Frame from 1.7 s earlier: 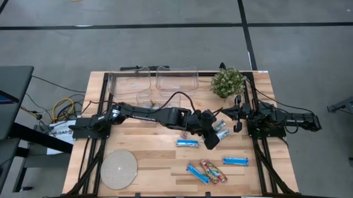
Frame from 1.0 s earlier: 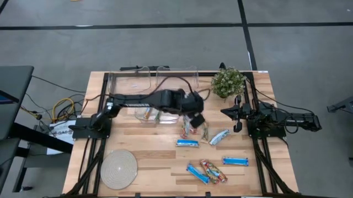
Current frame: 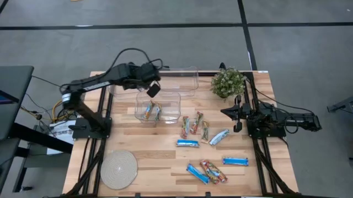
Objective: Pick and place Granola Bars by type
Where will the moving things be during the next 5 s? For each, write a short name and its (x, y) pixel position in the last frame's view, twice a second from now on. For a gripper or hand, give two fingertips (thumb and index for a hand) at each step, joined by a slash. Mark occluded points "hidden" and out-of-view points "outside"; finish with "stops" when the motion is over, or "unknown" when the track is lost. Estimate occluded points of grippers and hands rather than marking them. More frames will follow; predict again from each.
pale blue granola bar: (143, 85) (131, 85) (125, 83) (125, 84) (123, 84) (122, 84) (124, 85) (126, 87) stops
human hand: outside outside outside outside (115, 197)/(101, 197) (115, 197)/(101, 196) (116, 197)/(105, 193) (115, 197)/(105, 191) (113, 197)/(104, 190) outside outside
robot's left gripper: (146, 78)/(147, 79) (133, 80)/(134, 81) (125, 78)/(126, 78) (126, 83)/(128, 83) (122, 82)/(124, 82) (120, 83)/(122, 83) (123, 83)/(125, 83) (125, 83)/(126, 83) (123, 82)/(127, 83) (130, 79)/(134, 79) (143, 72)/(147, 74)

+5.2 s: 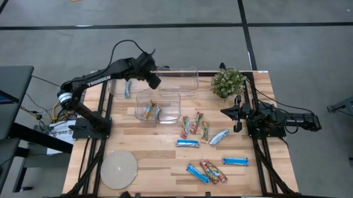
bright blue granola bar: (188, 143) (188, 143) (188, 143) (188, 143) (188, 143) (188, 143) (187, 143) (187, 145) (188, 145) (190, 141) (190, 129)
robot's left gripper: (150, 73)/(153, 76) (170, 96)/(171, 101) (180, 121)/(178, 126) (186, 134)/(184, 139) (188, 139)/(187, 144) (188, 139)/(187, 144) (187, 139)/(186, 144) (186, 142)/(185, 147) (185, 145)/(185, 147) (189, 141)/(189, 143) (192, 129)/(192, 130)

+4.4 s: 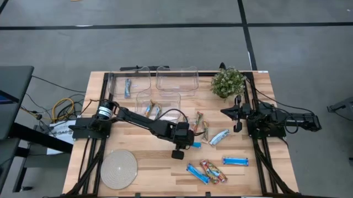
bright blue granola bar: (190, 144) (190, 132) (190, 120) (188, 109) (176, 101) (166, 96) (163, 102) (162, 107) (162, 109) stops
robot's left gripper: (188, 143)/(188, 145) (192, 131)/(192, 133) (191, 124)/(191, 126) (186, 108)/(186, 109) (171, 97)/(172, 97) (165, 99)/(167, 100) (163, 104)/(165, 105) (164, 109)/(165, 110) (163, 112)/(164, 112) (163, 112)/(165, 113) (166, 111)/(169, 113)

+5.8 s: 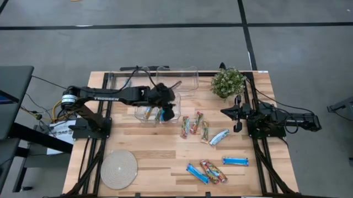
bright blue granola bar: (198, 174) (198, 174) (198, 174) (198, 174) (198, 174) (198, 174) (198, 174) (198, 174) (198, 175) (198, 174) (199, 166)
robot's left gripper: (174, 100)/(176, 104) (179, 124)/(176, 128) (180, 137)/(178, 142) (187, 160)/(184, 164) (193, 170)/(190, 174) (197, 171)/(192, 177) (200, 169)/(194, 176) (198, 169)/(192, 175) (196, 168)/(191, 175) (194, 171)/(193, 173) (196, 162)/(195, 165)

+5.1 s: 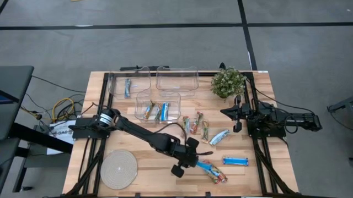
bright blue granola bar: (200, 164) (194, 140) (180, 106) (161, 81) (139, 67) (127, 64) (127, 64) (133, 67) (136, 74) (135, 76) (134, 79)
robot's left gripper: (196, 160)/(194, 163) (189, 138)/(188, 141) (176, 106)/(177, 109) (156, 83)/(158, 85) (136, 70)/(138, 72) (124, 68)/(127, 68) (123, 68)/(126, 68) (129, 74)/(132, 74) (133, 78)/(135, 79) (132, 81)/(134, 82) (130, 88)/(132, 88)

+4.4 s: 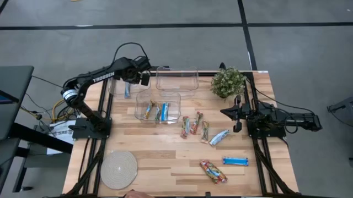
bright blue granola bar: (136, 75) (134, 79) (133, 82) (133, 85) stops
human hand: (134, 197)/(124, 197) (130, 197)/(120, 197) (125, 197)/(115, 196) (122, 197)/(112, 197) (121, 197)/(111, 197) outside outside outside outside outside outside
robot's left gripper: (131, 79)/(134, 80) (131, 88)/(133, 88) (130, 86)/(133, 86) (130, 86)/(134, 86) (132, 82)/(136, 83) (140, 73)/(143, 75) (153, 86)/(154, 91) (147, 105)/(147, 110) (138, 109)/(137, 114) (135, 113)/(135, 118) (137, 109)/(137, 114)

